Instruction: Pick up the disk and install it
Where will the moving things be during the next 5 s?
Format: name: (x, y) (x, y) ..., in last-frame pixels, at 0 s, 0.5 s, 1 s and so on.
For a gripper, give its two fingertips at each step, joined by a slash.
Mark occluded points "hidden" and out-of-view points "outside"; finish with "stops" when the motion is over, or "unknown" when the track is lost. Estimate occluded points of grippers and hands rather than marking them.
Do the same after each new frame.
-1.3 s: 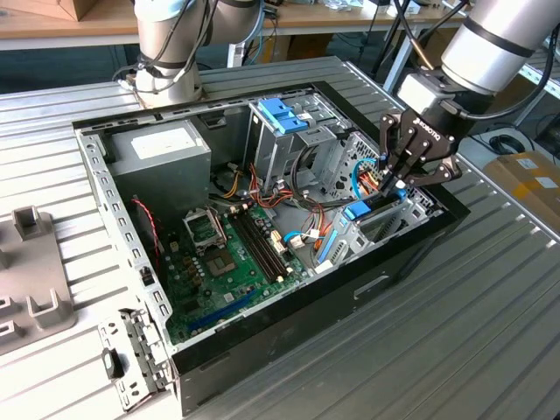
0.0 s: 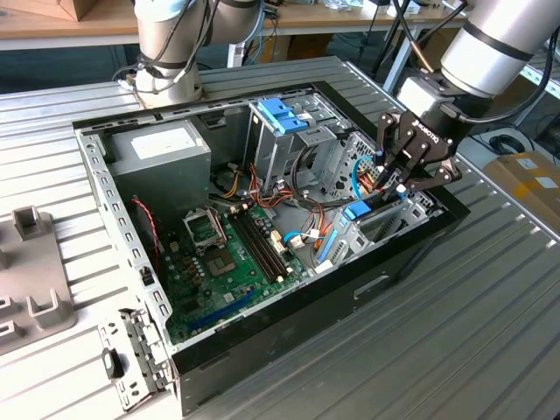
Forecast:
gripper: (383, 186)/(393, 195) (385, 182)/(394, 192) (389, 185)/(391, 187) (392, 188)/(392, 188) (392, 189)/(392, 189) (392, 188)/(393, 189) (396, 184)/(396, 184) (398, 182)/(399, 183) (401, 181)/(402, 181) (405, 179)/(405, 180) (410, 176)/(410, 177)

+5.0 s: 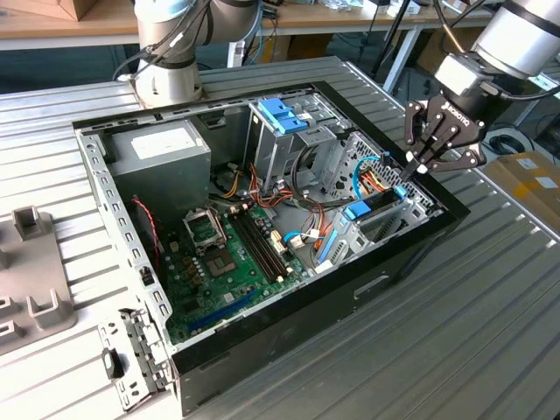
gripper: (410, 176)/(410, 177) (413, 174)/(413, 174) (413, 174)/(414, 174) (413, 174)/(414, 174) (416, 171)/(416, 171) (419, 165)/(420, 165) (423, 159)/(423, 159) (425, 156)/(425, 156) (425, 156)/(425, 156) (425, 156)/(425, 156) (421, 153)/(428, 160)

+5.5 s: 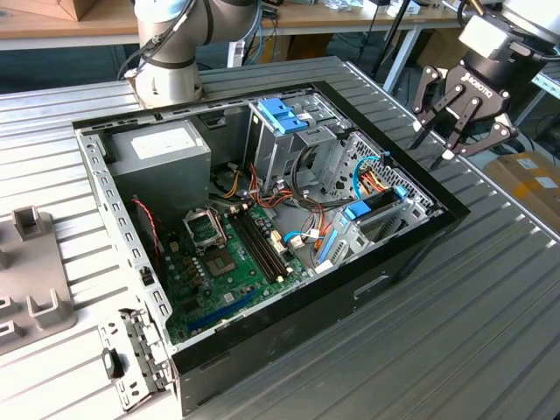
gripper: (417, 149)/(433, 164) (412, 145)/(431, 163) (402, 145)/(421, 163) (392, 150)/(411, 168) (388, 153)/(407, 172) (387, 154)/(406, 173) (387, 155)/(405, 172) (392, 161)/(399, 168) (395, 164)/(396, 164) (395, 164)/(396, 164) (392, 161)/(399, 168)

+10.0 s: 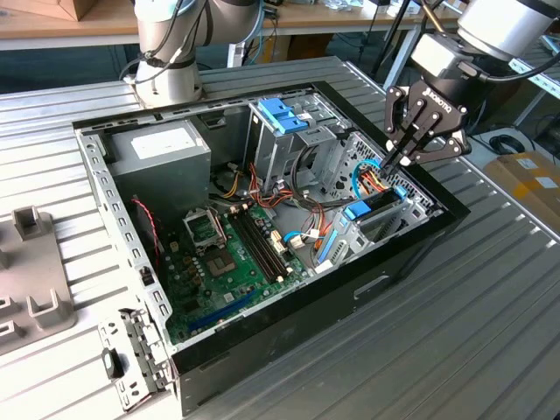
gripper: (391, 167)/(395, 171) (391, 168)/(394, 171) (391, 168)/(394, 171) (392, 171)/(395, 174) (391, 176)/(395, 179) (388, 180)/(391, 183) (387, 183)/(390, 186) (387, 186)/(390, 189) stops

